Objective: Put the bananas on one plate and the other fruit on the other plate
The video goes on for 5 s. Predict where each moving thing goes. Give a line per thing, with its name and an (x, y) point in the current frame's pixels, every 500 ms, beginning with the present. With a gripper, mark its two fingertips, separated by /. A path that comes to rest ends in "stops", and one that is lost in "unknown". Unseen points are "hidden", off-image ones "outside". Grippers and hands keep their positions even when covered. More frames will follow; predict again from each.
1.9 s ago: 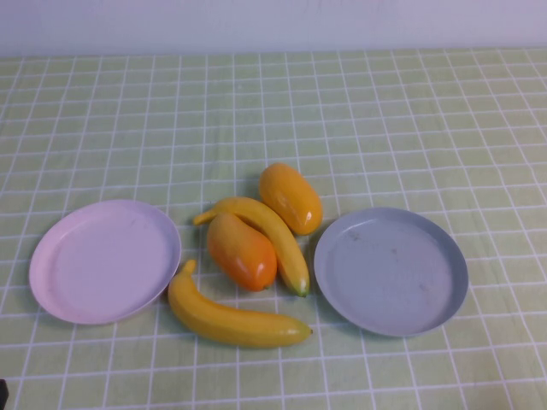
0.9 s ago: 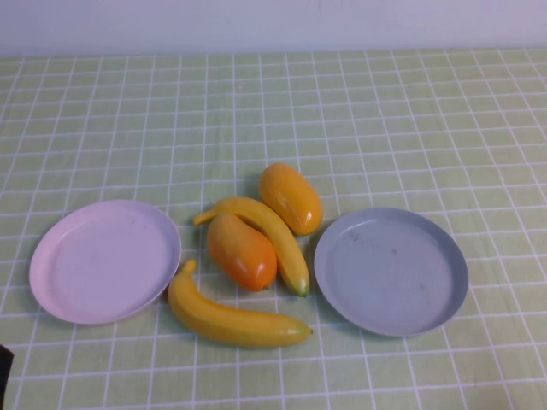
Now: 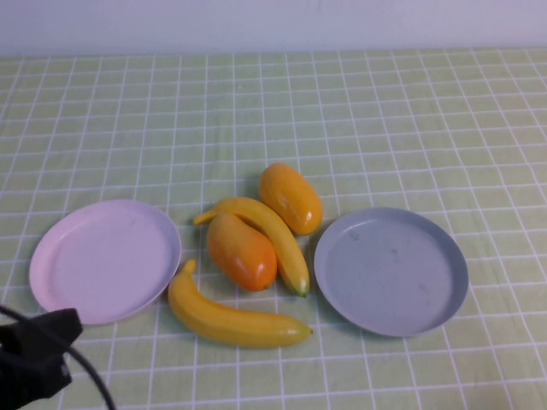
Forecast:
red-orange mango: (241, 252) (241, 252) (241, 252) (241, 252) (243, 254) (202, 226) (114, 227) (94, 245) (98, 249) stops
robot's left gripper: (68, 323)/(68, 323) (146, 273)/(146, 273) (215, 223)/(209, 256) (245, 215)/(226, 267) (248, 231)/(230, 277) (207, 194)/(227, 230) (81, 225)/(121, 240) (67, 231)/(117, 246) (120, 156)/(173, 161) (248, 161)/(297, 163) (262, 185)/(310, 188)

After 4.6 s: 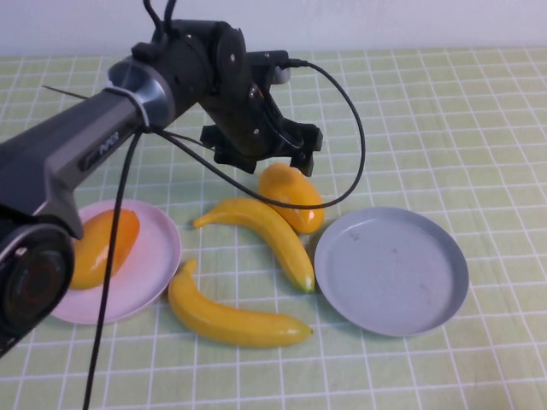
red-orange mango: (98, 249) (98, 249) (98, 249) (98, 249) (97, 249) (90, 247) (82, 245) (88, 244) stops
yellow-orange mango: (291, 198) (285, 202) (249, 202) (193, 197) (145, 218) (126, 256) (132, 263) stops
slim green-tipped banana: (269, 232) (255, 239) (247, 242) (242, 243) stops
robot's left gripper: (259, 167)/(308, 169) (262, 188)/(310, 191) (265, 191)/(304, 199) (223, 115)/(267, 133) (112, 214)/(158, 239) (116, 234)/(158, 253) (105, 223)/(152, 242) (98, 155)/(99, 155) outside outside outside

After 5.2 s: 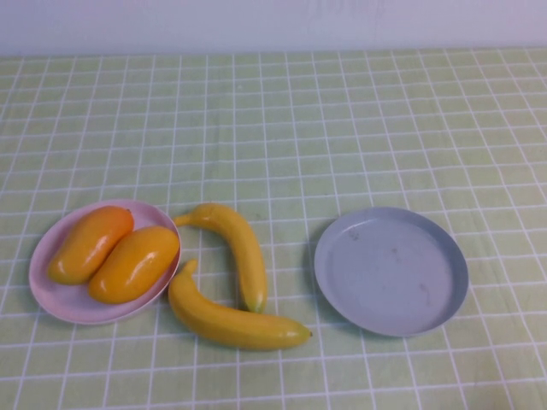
slim green-tipped banana: (239, 243) (239, 243) (239, 243) (239, 243) (239, 243) (239, 243) (239, 243) (239, 243) (243, 242) (249, 239) (254, 237)
robot's right gripper: outside outside outside outside outside outside (409, 251)/(409, 251) (272, 238)/(277, 236) (220, 231)/(251, 215) (235, 238)/(261, 225) (241, 232)/(262, 221)

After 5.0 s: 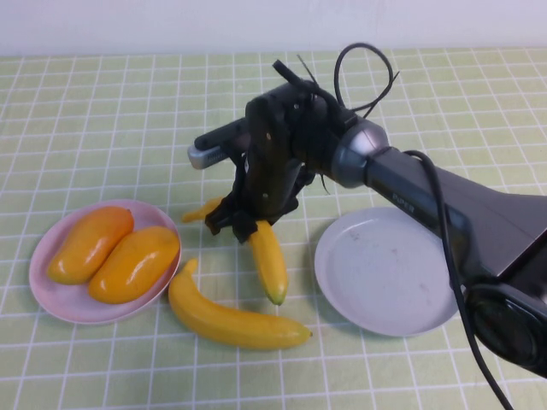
slim green-tipped banana: (254, 237) (274, 167) (419, 246) (422, 257) (423, 260) (420, 259) stops
large yellow banana: (229, 320) (229, 320) (229, 320) (229, 320) (229, 320) (229, 320) (231, 316) (236, 307) (258, 289) (346, 239) (365, 259)
robot's right gripper: (241, 232)/(262, 221) (261, 160)/(286, 148) (406, 238)/(434, 232) (405, 256)/(431, 248) (403, 260)/(453, 244) (299, 258)/(329, 237) (224, 339)/(237, 300) (230, 339)/(238, 313) (235, 305)/(249, 280) (323, 219)/(349, 206) (349, 264)/(377, 258)

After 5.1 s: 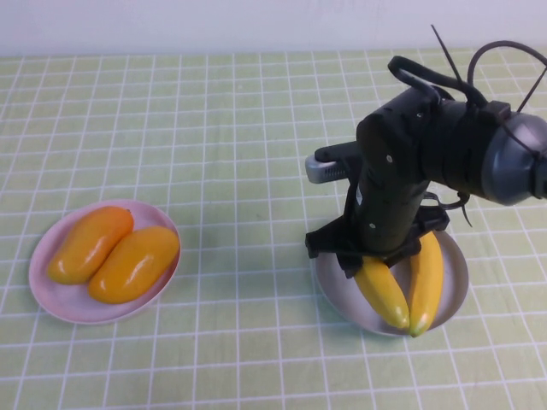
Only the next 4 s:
robot's right gripper: (351, 268)/(379, 263) (353, 276)/(394, 266) (373, 249)/(374, 248) (435, 243)/(435, 243) (510, 255)/(510, 255) outside outside outside outside

